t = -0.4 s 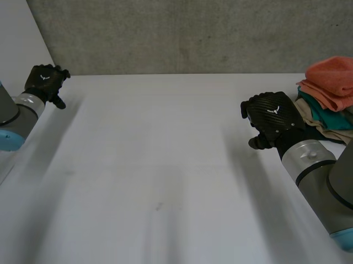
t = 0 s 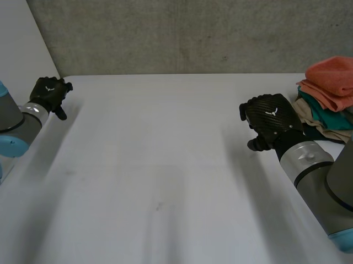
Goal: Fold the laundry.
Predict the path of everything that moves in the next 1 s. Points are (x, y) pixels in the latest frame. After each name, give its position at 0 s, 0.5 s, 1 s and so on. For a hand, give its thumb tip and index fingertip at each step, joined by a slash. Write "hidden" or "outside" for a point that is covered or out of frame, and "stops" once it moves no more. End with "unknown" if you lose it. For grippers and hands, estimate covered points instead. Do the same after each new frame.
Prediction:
left black-gloved robot hand: (64, 118)/(71, 90) (49, 116)/(57, 89) (15, 179)/(34, 135)
right black-gloved robot hand: (249, 145)/(243, 119) (253, 148)/(241, 101) (248, 154)/(233, 100)

